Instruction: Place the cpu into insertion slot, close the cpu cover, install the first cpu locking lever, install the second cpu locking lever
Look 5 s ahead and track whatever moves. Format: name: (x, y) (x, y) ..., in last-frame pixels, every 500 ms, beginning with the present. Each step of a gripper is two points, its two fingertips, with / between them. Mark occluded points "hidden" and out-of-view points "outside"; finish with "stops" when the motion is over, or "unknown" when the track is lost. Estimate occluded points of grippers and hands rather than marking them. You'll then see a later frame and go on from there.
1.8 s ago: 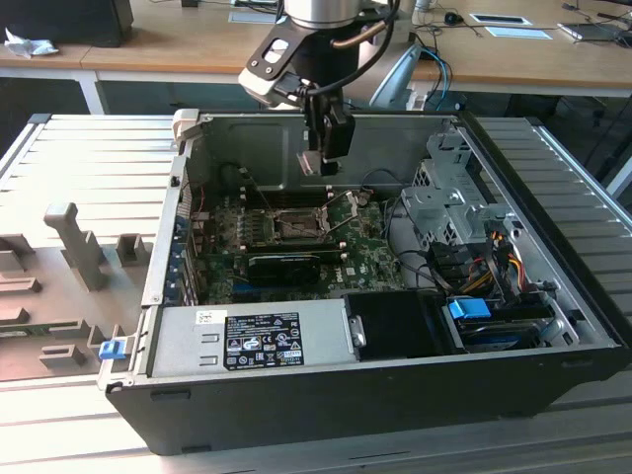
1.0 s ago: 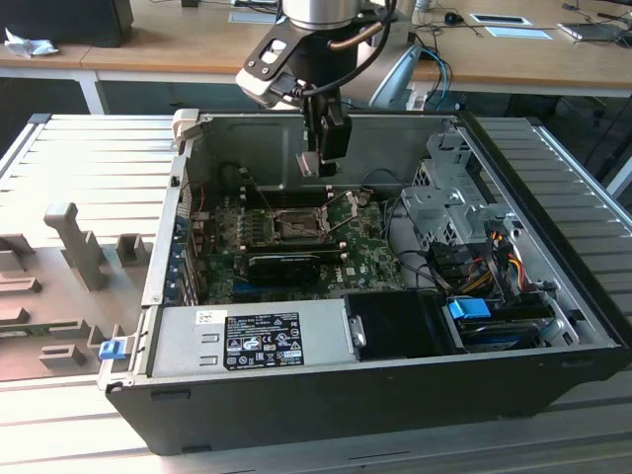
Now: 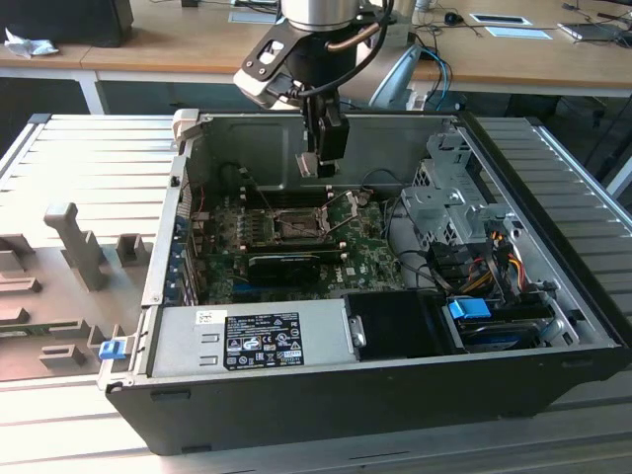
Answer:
silver CPU chip: (315, 164) (314, 165) (314, 165) (314, 166) (314, 168) (313, 170) (313, 172) (313, 175) (311, 180) (308, 185) (304, 191)
gripper: (325, 177)/(317, 156) (324, 178)/(317, 157) (324, 178)/(317, 158) (323, 179)/(317, 158) (321, 180)/(316, 159) (320, 181)/(316, 160) (320, 184)/(316, 163) (319, 188)/(315, 167) (317, 196)/(314, 175) (314, 198)/(312, 177) (309, 205)/(307, 184)

